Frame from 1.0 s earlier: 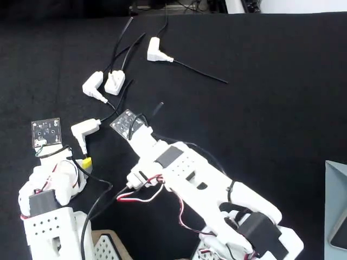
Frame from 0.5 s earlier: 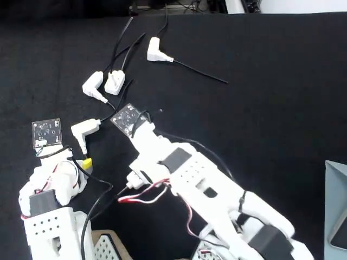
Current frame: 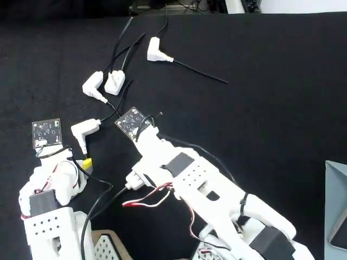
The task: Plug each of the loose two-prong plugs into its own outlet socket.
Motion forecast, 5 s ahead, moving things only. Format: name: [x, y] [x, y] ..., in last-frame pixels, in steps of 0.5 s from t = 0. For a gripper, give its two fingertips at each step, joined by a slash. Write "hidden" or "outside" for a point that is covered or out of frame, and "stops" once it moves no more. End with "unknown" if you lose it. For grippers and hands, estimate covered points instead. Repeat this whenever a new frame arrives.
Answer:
white L-shaped plug and socket with black cords: [138, 176] [139, 176] [140, 175] [138, 163] [131, 133] [125, 103] [132, 108] [138, 114] stops
left gripper: [90, 159]/[79, 162] [92, 159]/[80, 162] [108, 164]/[90, 166] [131, 165]/[108, 165] [131, 145]/[117, 144] [132, 125]/[125, 123] [122, 111]/[104, 112] [103, 109]/[93, 109] [103, 131]/[95, 131] [104, 147]/[97, 148] [99, 147]/[93, 148]
right gripper: [143, 158]/[148, 152] [142, 157]/[151, 149] [153, 160]/[163, 151] [171, 163]/[181, 155] [178, 161]/[187, 153] [184, 158]/[194, 152] [184, 158]/[194, 152] [183, 153]/[194, 148] [192, 146]/[204, 144] [197, 146]/[207, 145] [199, 162]/[208, 161]

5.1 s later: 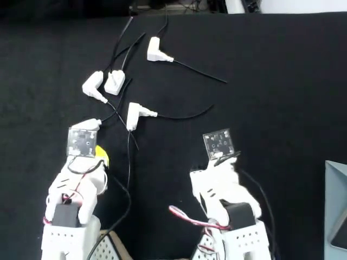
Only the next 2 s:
right gripper: [200, 166]/[208, 164] [201, 174]/[209, 171] stops

